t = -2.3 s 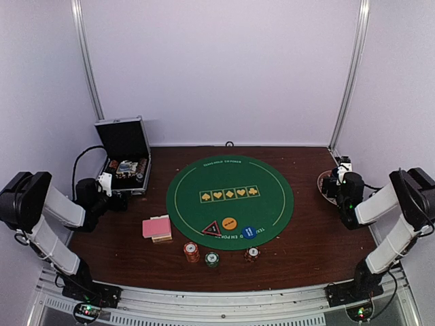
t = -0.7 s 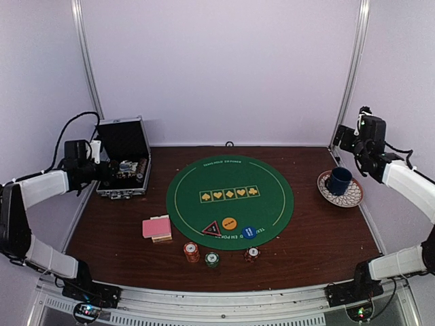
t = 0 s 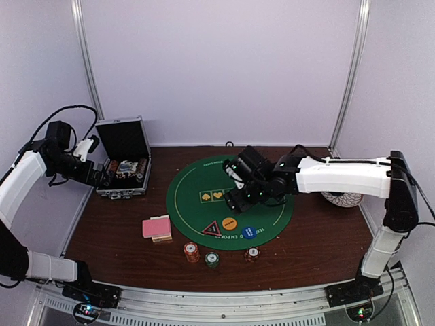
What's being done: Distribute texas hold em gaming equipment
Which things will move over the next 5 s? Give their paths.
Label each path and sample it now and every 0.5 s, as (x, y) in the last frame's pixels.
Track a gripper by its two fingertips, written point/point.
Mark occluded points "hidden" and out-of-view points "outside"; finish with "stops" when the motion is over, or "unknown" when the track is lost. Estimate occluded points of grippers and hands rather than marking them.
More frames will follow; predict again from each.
red and black triangular marker: (212, 230) (212, 230) (210, 229) (207, 228) (203, 226) (186, 211) (182, 207) (179, 203) stops
robot's left gripper: (88, 173)/(108, 179) (90, 180)/(109, 186) (94, 181)/(112, 187) (96, 182)/(113, 188) (96, 182)/(113, 189) (96, 183)/(112, 191) stops
robot's right gripper: (228, 204)/(248, 192) (208, 230)/(221, 221) (211, 235)/(220, 228) (213, 236)/(219, 231) (207, 230)/(212, 226) (190, 215)/(194, 212) (182, 206)/(187, 203) (197, 213)/(213, 203) (224, 230)/(242, 220) (226, 227)/(238, 222) (225, 211)/(235, 208)

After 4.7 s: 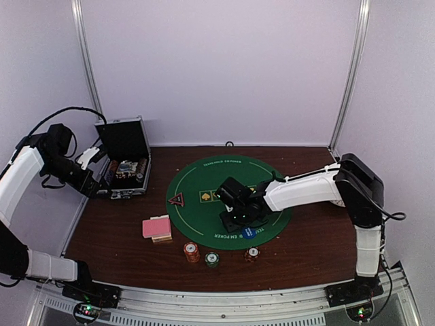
robot's right gripper: (225, 224)/(237, 220) (224, 203)/(234, 201) (222, 186)/(230, 185) (225, 174)/(231, 174) (223, 168)/(232, 168) (225, 183)/(236, 179) (238, 226)/(250, 218) (237, 233)/(248, 225) (243, 233)/(251, 226) (257, 232)/(265, 227) (260, 230)/(271, 223)

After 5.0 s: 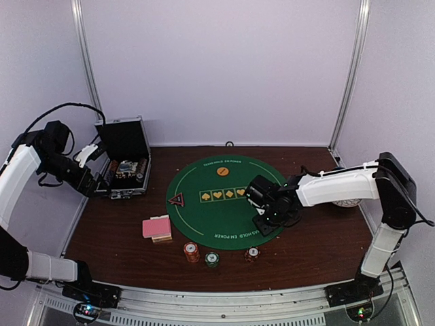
robot's right gripper: (260, 230)/(271, 223) (257, 219)/(267, 215) (256, 220)/(264, 218) (256, 226)/(264, 223) (244, 224)/(262, 213) (246, 255)/(261, 241) (244, 259)/(257, 248) (245, 259)/(256, 249) (246, 260)/(257, 250) (249, 258)/(258, 250) (240, 234)/(249, 226)

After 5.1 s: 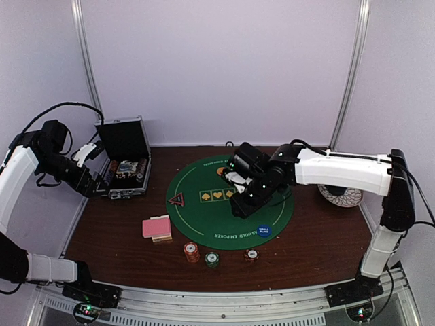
robot's right gripper: (235, 213)/(245, 207) (232, 175)/(241, 173) (235, 171)/(243, 169) (232, 172)/(246, 171) (234, 169)/(248, 166) (237, 229)/(253, 219) (240, 255)/(257, 242) (243, 261)/(259, 249) (244, 260)/(256, 251) (245, 260)/(255, 252) (246, 256)/(255, 249)

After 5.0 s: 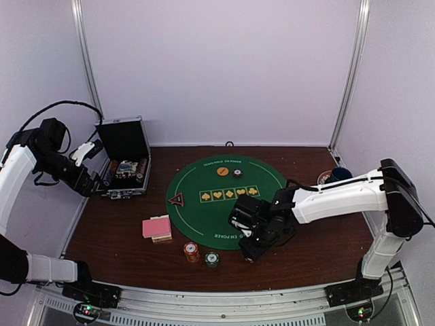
robot's right gripper: (245, 255)/(255, 247) (219, 231)/(228, 224) (189, 218)/(197, 212) (184, 216)/(196, 208) (193, 213)/(207, 204) (241, 242)/(256, 230) (244, 261)/(260, 247) (243, 262)/(254, 252) (244, 261)/(253, 253) (248, 262)/(255, 254) (240, 229)/(249, 223)

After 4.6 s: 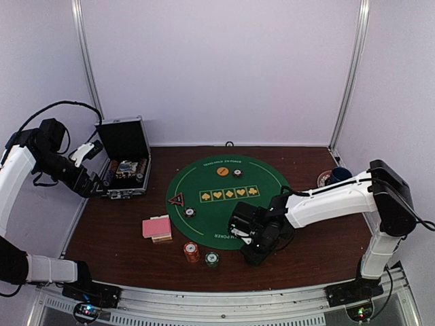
robot's right gripper: (248, 262)/(256, 254) (242, 219)/(251, 213) (257, 206)/(266, 202) (256, 211)/(268, 205) (234, 202)/(252, 192) (187, 238)/(204, 219) (184, 254)/(197, 234) (186, 258)/(196, 241) (186, 257)/(194, 243) stops

